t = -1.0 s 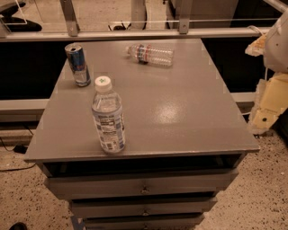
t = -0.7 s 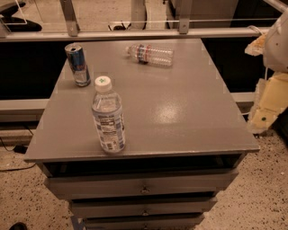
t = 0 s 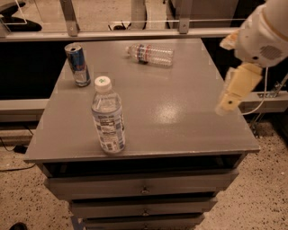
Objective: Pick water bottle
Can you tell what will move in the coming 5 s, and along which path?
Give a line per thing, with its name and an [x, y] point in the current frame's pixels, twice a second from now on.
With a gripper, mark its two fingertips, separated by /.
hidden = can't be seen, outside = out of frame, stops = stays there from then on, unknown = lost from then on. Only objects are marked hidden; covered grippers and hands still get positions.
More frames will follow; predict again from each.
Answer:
robot gripper: [220, 113]/[219, 107] [199, 96]/[198, 90] [189, 84]/[189, 78] [184, 79]/[184, 73] [175, 73]/[176, 66] [167, 67]/[168, 59] [159, 62]/[161, 53] [154, 62]/[156, 52] [151, 64]/[153, 53] [152, 64]/[153, 52] [156, 62]/[157, 53]

